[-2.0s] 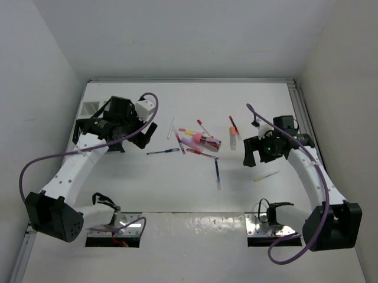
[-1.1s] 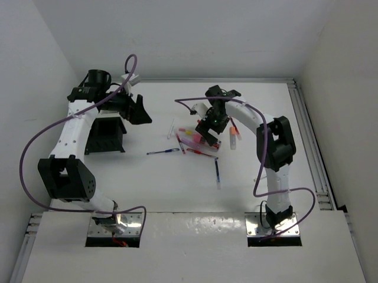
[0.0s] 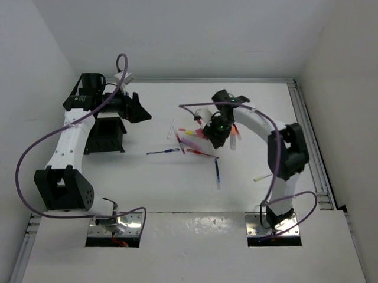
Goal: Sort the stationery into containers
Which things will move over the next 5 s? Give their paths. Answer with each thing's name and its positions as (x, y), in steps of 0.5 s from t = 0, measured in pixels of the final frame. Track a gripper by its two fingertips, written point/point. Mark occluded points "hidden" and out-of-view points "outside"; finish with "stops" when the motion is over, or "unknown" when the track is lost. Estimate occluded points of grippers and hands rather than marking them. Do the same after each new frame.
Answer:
pink-capped tube of pens: (208, 137) (197, 125) (189, 106) (185, 102) (171, 99) (152, 93) (117, 84) (85, 95) (86, 102) (90, 108) (90, 108)
robot's left gripper: (141, 108)/(151, 116) (163, 99)/(166, 116) (179, 99)/(183, 108) (184, 88)/(187, 94) (186, 88)/(188, 92) (186, 93)/(188, 96) (113, 72)/(120, 71) (76, 82)/(85, 80) (78, 90)/(87, 89) (80, 98)/(92, 96) (69, 75)/(88, 77)
robot's right gripper: (216, 147)/(219, 139) (200, 139)/(200, 131) (187, 120)/(188, 114) (181, 117)/(182, 111) (177, 119)/(179, 113) (177, 122)/(179, 116) (197, 115)/(203, 106) (212, 126)/(221, 120) (218, 129)/(227, 123) (218, 134)/(227, 128) (221, 151)/(230, 148)

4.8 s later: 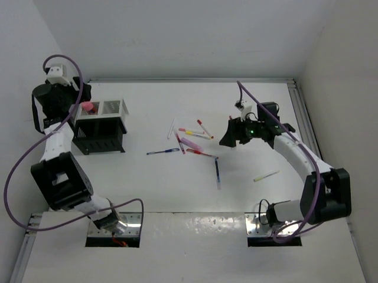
blue pen with clear cap: (217, 174) (216, 173) (215, 173) (214, 172) hidden hidden hidden hidden (90, 113) (84, 116) (79, 123)
robot's left gripper: (73, 86)/(90, 85) (80, 85)/(100, 90) (85, 98)/(105, 104) (102, 104)/(118, 116) (173, 136)/(167, 155) (196, 154)/(186, 168) (200, 165)/(192, 174) (198, 155)/(196, 157) (100, 89)/(102, 90) (73, 96)/(75, 95) (71, 109)/(74, 109)
robot's right gripper: (220, 142)/(230, 138) (219, 168)/(224, 166) (213, 172)/(218, 169) (213, 174)/(214, 174) (193, 161)/(193, 161) (190, 157)/(190, 157) (189, 155)/(189, 156) (189, 140)/(197, 151) (224, 115)/(230, 121) (225, 129)/(232, 130) (204, 141)/(211, 134)

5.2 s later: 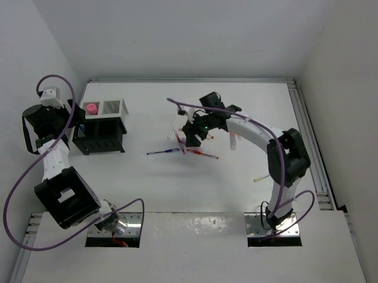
blue ballpoint pen: (163, 152) (163, 152) (164, 154) (165, 150) (162, 144) (162, 148) (161, 151) (140, 129) (91, 107) (76, 102) (78, 110)
robot's left gripper: (65, 113)/(84, 111) (78, 109)/(97, 110) (78, 102)/(97, 106) (84, 86)/(101, 97) (158, 122)/(163, 135) (168, 135)/(172, 146) (169, 146)/(171, 150) (147, 126)/(148, 126) (85, 96)/(87, 96) (75, 97)/(77, 97) (79, 109)/(81, 109)
robot's right gripper: (187, 145)/(191, 135) (175, 151)/(175, 144) (172, 151)/(171, 149) (179, 152)/(179, 150) (174, 137)/(173, 136) (175, 145)/(174, 144) (173, 143)/(172, 142) (185, 133)/(184, 121) (212, 130)/(219, 121) (214, 134)/(220, 128) (214, 136)/(221, 130)

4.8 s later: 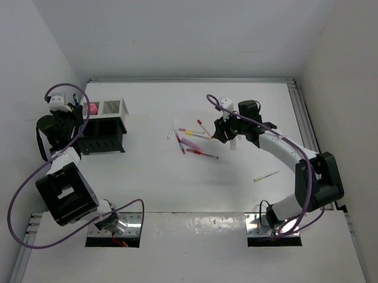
blue ballpoint pen: (77, 108) (80, 113) (89, 124) (92, 127) (92, 127) (92, 127) hidden hidden (92, 127) stops
red ballpoint pen: (203, 154) (203, 154) (203, 154) (203, 154) (203, 153) (197, 145) (176, 116) (158, 114) (119, 100) (76, 116) (83, 128)
robot's left gripper: (78, 105)/(80, 105) (79, 110)/(81, 109) (74, 105)/(82, 105) (75, 89)/(87, 91) (85, 94)/(98, 97) (93, 93)/(106, 98) (138, 98)/(146, 102) (156, 99)/(161, 102) (114, 85)/(116, 85) (69, 99)/(72, 98) (71, 110)/(81, 108)
robot's right gripper: (214, 135)/(220, 129) (213, 136)/(220, 130) (212, 138)/(218, 133) (209, 155)/(211, 152) (209, 155)/(210, 152) (211, 158)/(211, 158) (180, 124)/(181, 123) (165, 123)/(166, 122) (168, 127)/(177, 117) (184, 139)/(194, 129) (183, 138)/(189, 133)

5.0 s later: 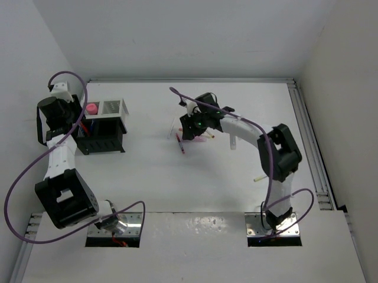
dark pink pen with clear cap: (179, 141) (179, 141) (179, 141) (177, 135) (175, 128) (168, 122) (156, 125) (143, 121) (108, 120) (78, 121) (83, 126)
robot's left gripper: (71, 110)/(81, 108) (69, 108)/(82, 105) (71, 107)/(85, 105) (72, 102)/(87, 100) (101, 95)/(115, 98) (140, 104)/(148, 108) (146, 107)/(151, 109) (145, 104)/(145, 105) (80, 90)/(83, 90) (75, 108)/(77, 107) (70, 110)/(87, 109)
robot's right gripper: (183, 138)/(189, 133) (175, 144)/(180, 140) (180, 147)/(183, 144) (184, 153)/(185, 152) (182, 141)/(183, 140) (173, 128)/(174, 128) (162, 128)/(162, 128) (154, 132)/(160, 124) (202, 119)/(213, 115) (226, 123)/(234, 121) (233, 130)/(237, 130)

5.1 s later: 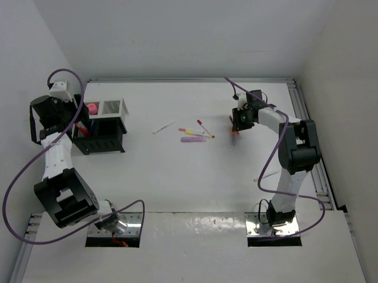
dark orange pen with clear cap: (235, 128) (235, 128) (237, 128) (242, 129) (222, 122) (203, 142) (199, 147) (198, 147) hidden hidden (86, 121)
robot's left gripper: (71, 109)/(87, 108) (71, 109)/(89, 107) (72, 109)/(90, 107) (74, 96)/(93, 98) (164, 109)/(163, 133) (204, 146)/(193, 162) (212, 150)/(201, 165) (211, 154)/(210, 156) (193, 130)/(194, 133) (106, 88)/(109, 89) (75, 98)/(77, 98)
robot's right gripper: (233, 130)/(237, 129) (230, 116)/(234, 116) (231, 119)/(234, 119) (237, 120)/(238, 120) (217, 108)/(217, 107) (194, 134)/(195, 134) (190, 133)/(190, 134) (190, 133)/(190, 134) (217, 109)/(227, 117) (265, 129)/(274, 134) (264, 146)/(273, 147)

